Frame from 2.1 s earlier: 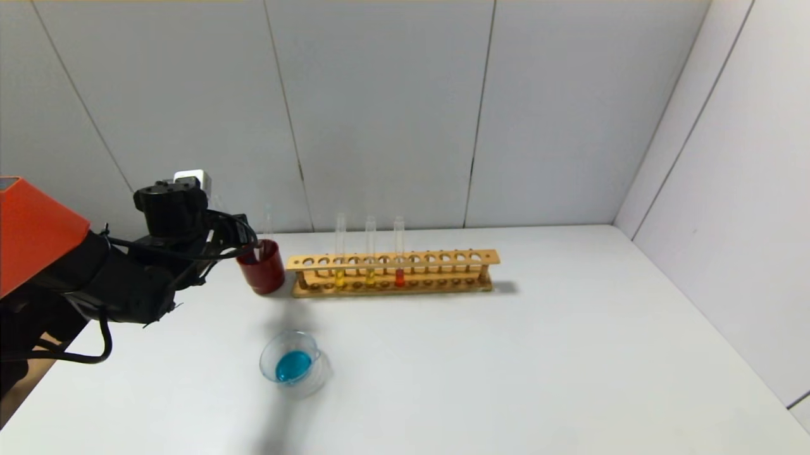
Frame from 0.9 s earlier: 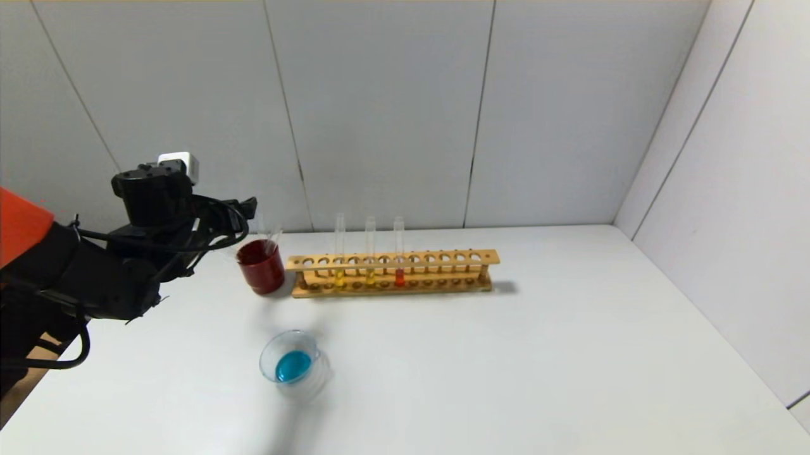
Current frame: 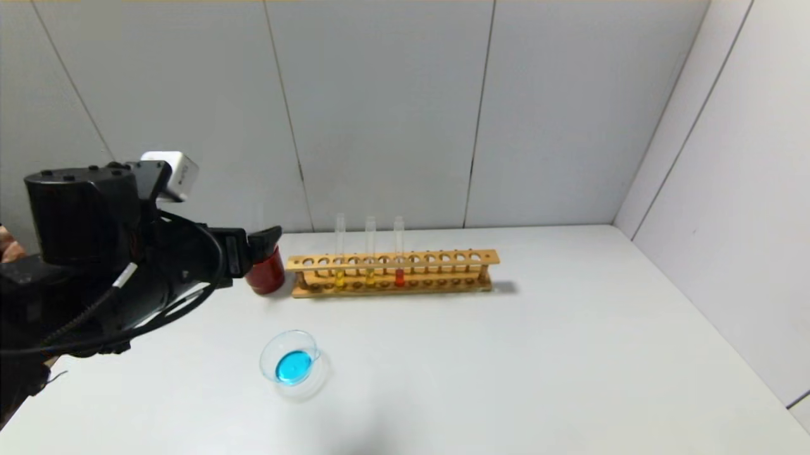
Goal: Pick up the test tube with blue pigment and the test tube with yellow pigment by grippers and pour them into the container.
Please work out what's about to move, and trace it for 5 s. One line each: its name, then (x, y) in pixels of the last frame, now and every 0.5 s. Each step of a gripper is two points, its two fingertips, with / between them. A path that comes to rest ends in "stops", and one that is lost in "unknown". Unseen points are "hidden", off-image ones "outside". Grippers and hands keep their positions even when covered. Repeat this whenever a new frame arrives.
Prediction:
test tube with yellow pigment: (340, 252) (340, 252) (340, 252) (340, 252) (340, 252) (340, 252) (339, 245) (335, 234) (332, 222) (313, 189) (283, 155)
robot's left gripper: (199, 218)/(268, 217) (256, 245)/(320, 251) (291, 250)/(347, 255) (297, 242)/(348, 249) (307, 235)/(356, 241) (313, 236)/(361, 242) (336, 243)/(355, 246) (342, 245)/(350, 246) (334, 226)/(341, 227) (307, 172)/(316, 174) (279, 131)/(289, 132)

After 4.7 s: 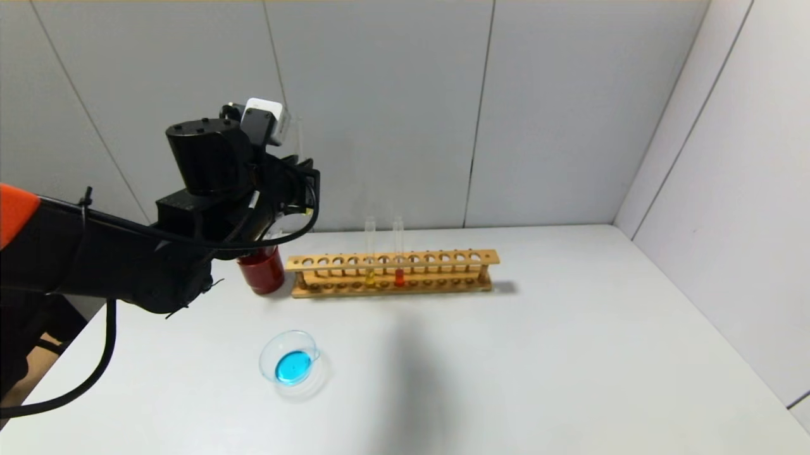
test tube with yellow pigment: (302, 167) (266, 144) (219, 190) (198, 246) (192, 291) (218, 303) (240, 305) (255, 281) (276, 289) (277, 297) (270, 302)
robot's left gripper: (296, 153)/(305, 155) (262, 130)/(273, 132) (212, 180)/(224, 184) (197, 255)/(209, 260) (190, 275)/(199, 282) (226, 285)/(233, 294) (252, 289)/(257, 298) (262, 270)/(266, 279) (278, 282)/(282, 291) (279, 288)/(282, 297) (280, 292)/(282, 301)

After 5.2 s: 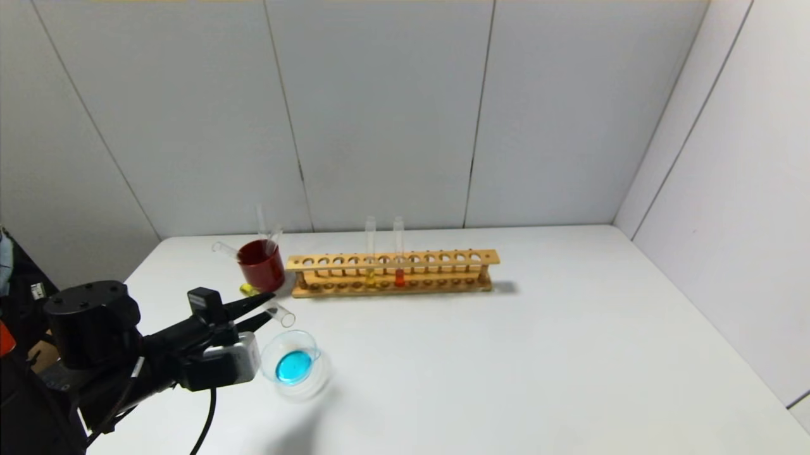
test tube with yellow pigment: (267, 305) (269, 303) (270, 301) (270, 301) (277, 302) (281, 298) (283, 291) (285, 284) (283, 283) (280, 281) (273, 280)
robot's left gripper: (269, 297)/(272, 307) (262, 304)/(264, 313) (270, 297)/(271, 306) (268, 294)/(269, 303) (279, 293)/(280, 302) (290, 293)/(291, 301) (300, 279)/(301, 287) (290, 277)/(291, 285) (288, 278)/(288, 286) (284, 275)/(285, 282) (274, 273)/(275, 280)

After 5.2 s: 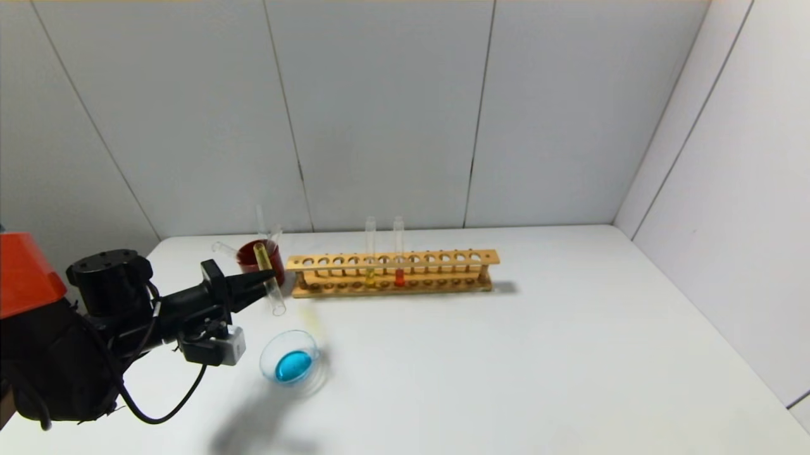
test tube with yellow pigment: (270, 279) (266, 281) (260, 281) (256, 282) (257, 280) (256, 273) (260, 269) (262, 267) (262, 266) (264, 264) (265, 259)
robot's left gripper: (273, 274)/(274, 281) (269, 277)/(270, 284) (264, 277)/(265, 284) (259, 278)/(260, 285) (260, 277)/(261, 284) (260, 270)/(261, 277) (264, 264)/(265, 271) (265, 261)/(266, 267) (266, 261)/(266, 267) (266, 258)/(267, 264) (269, 254)/(269, 259)

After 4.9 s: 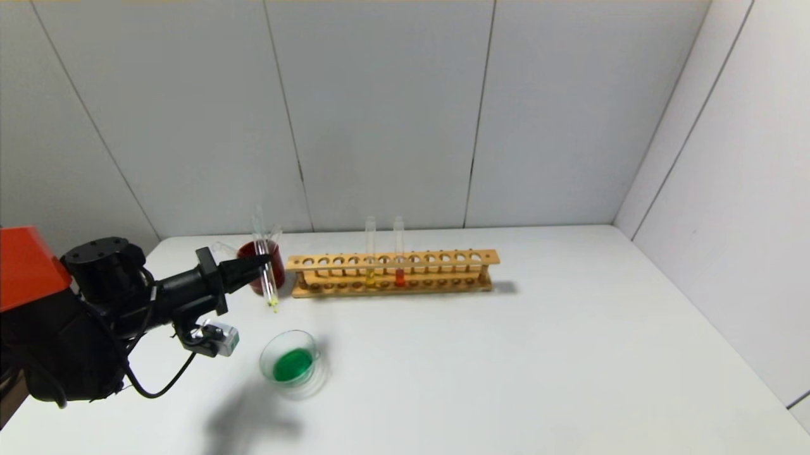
test tube with yellow pigment: (265, 263) (266, 248) (268, 234) (266, 228) (246, 216) (215, 185) (204, 187) (201, 192) (215, 203) (229, 214) (237, 222)
robot's left gripper: (268, 257)/(269, 262) (269, 248)/(270, 253) (272, 233)/(273, 237) (273, 229)/(273, 233) (247, 213)/(247, 219) (201, 173)/(209, 180) (177, 189)/(188, 189) (194, 177)/(204, 174) (201, 180)/(210, 177) (221, 203)/(229, 200) (232, 215)/(240, 213)

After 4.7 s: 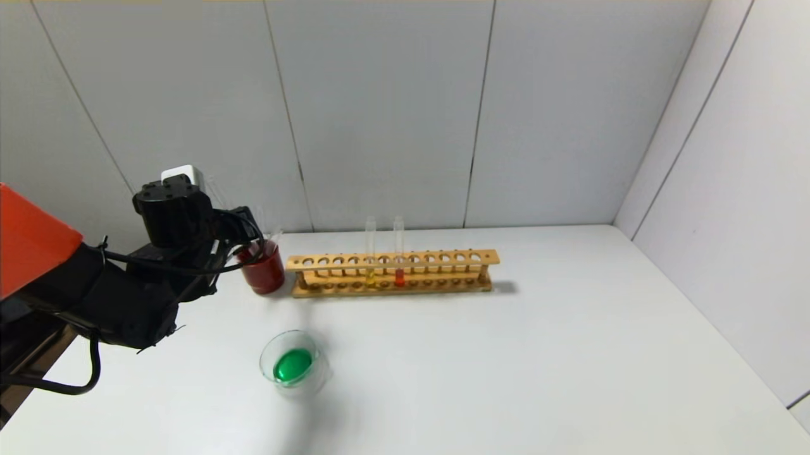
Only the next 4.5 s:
test tube with yellow pigment: (234, 217) (238, 224) (240, 229) (240, 233) (249, 242) stops
robot's left gripper: (228, 210)/(236, 207) (231, 213)/(240, 211) (230, 220)/(238, 218) (230, 217)/(239, 215) (239, 231)/(248, 229) (243, 231)/(252, 230) (243, 232)/(251, 231) (242, 230)/(250, 229) (234, 231)/(258, 227) (192, 196)/(255, 191)

